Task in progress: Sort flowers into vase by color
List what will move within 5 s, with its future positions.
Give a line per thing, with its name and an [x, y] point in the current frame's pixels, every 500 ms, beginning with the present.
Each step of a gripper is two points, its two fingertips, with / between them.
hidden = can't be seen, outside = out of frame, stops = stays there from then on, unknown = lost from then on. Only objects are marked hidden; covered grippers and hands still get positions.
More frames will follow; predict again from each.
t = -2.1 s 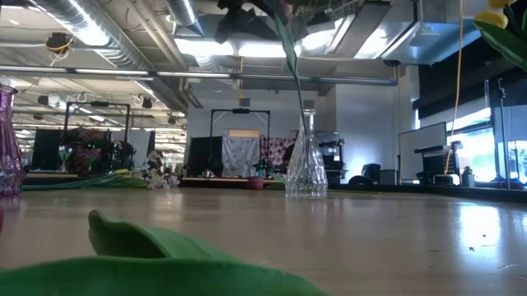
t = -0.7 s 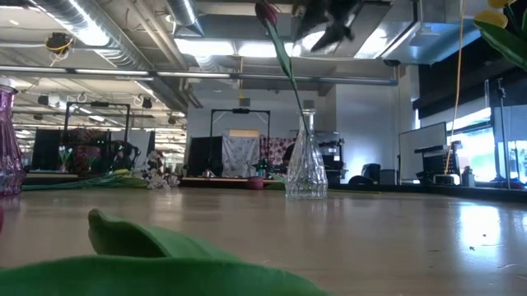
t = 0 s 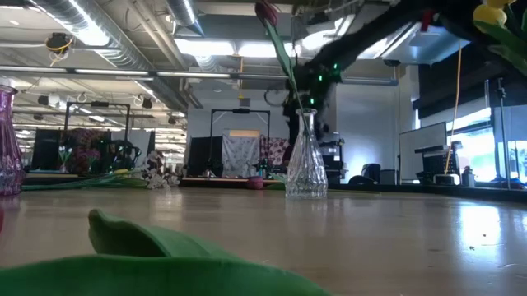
red tulip: [295, 186] [295, 186] [289, 134] [284, 92] hidden hidden hidden hidden [293, 24] [289, 31] [298, 43]
robot's right gripper: [290, 153]/[304, 156] [300, 189]/[308, 188] [298, 186]/[299, 186] [273, 56]/[273, 56] outside outside outside outside [287, 12]/[287, 13] [282, 33]/[282, 34] [295, 49]/[295, 50]

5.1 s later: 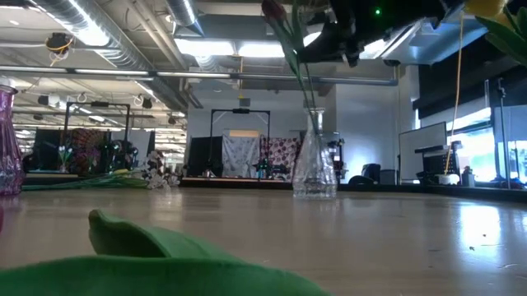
clear glass vase: [315, 160] [327, 162] stops
red tulip: [294, 62] [305, 56] stops
red tulip: [301, 45] [306, 49] [318, 53] [313, 54] stops
red tulip with broad leaves: [156, 267] [156, 267] [156, 267] [156, 267] [156, 267] [156, 267] [156, 267] [156, 267] [158, 265] [171, 250] [181, 234]
robot's right gripper: [297, 57]/[297, 57] [297, 51]/[300, 59] [322, 25]/[323, 38] outside/[340, 16] outside outside outside outside outside outside/[409, 248] [465, 97]/[408, 117]

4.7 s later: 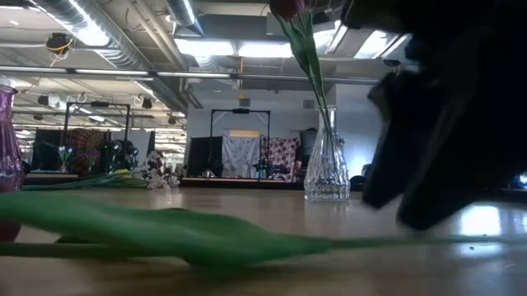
red tulip with broad leaves: [181, 236] [181, 234] [181, 234] [174, 212] [205, 155] [265, 83] [324, 12] [318, 17] [314, 21] [318, 22] [321, 24]
robot's left gripper: outside outside outside outside outside outside outside [199, 3]/outside [199, 13]/[208, 2] stops
robot's right gripper: [439, 206]/[392, 194] outside/[304, 26] [240, 211]/[229, 216] [246, 255]/[245, 254] outside outside outside outside outside outside outside

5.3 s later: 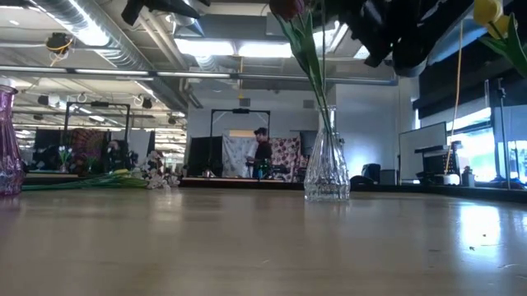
red tulip with broad leaves: [323, 25] [322, 30] [315, 35] [311, 41] [308, 51] stops
robot's left gripper: [202, 17]/[210, 5] [201, 18]/[210, 7] [203, 15]/[211, 3] [192, 31]/[201, 20] [175, 50]/[185, 41] [185, 63]/[195, 53] [171, 77]/[180, 72] [169, 96]/[178, 95] [162, 113]/[168, 114] [153, 117]/[159, 117] [143, 109]/[149, 107]
robot's right gripper: outside outside outside outside outside outside outside outside/[360, 5] outside/[338, 8] outside outside

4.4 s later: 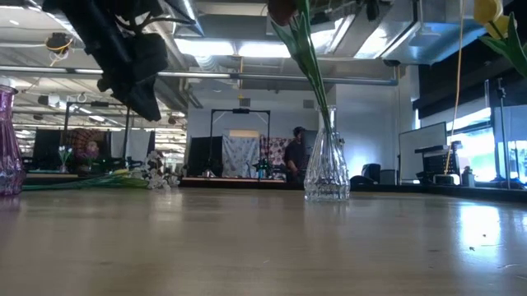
bunch of white flowers: [128, 177] [128, 177] [128, 177] [128, 177] [128, 177] [128, 176] [158, 141] [169, 65] [127, 16] hidden hidden
robot's left gripper: [154, 119]/[160, 119] [145, 110]/[151, 108] [132, 117]/[137, 115] [138, 156]/[147, 158] [100, 172]/[113, 178] [111, 179]/[123, 182] [147, 166]/[147, 166] [174, 37]/[174, 37] outside outside outside

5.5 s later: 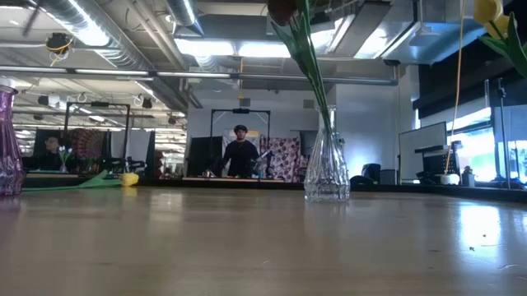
bunch of white flowers: [35, 12] [30, 16] [28, 19] [28, 20] [29, 21] [32, 20] [38, 20] [40, 25] [28, 36] [22, 44] [21, 44]
robot's left gripper: outside outside outside outside outside outside outside outside [22, 10]/[17, 5] outside outside

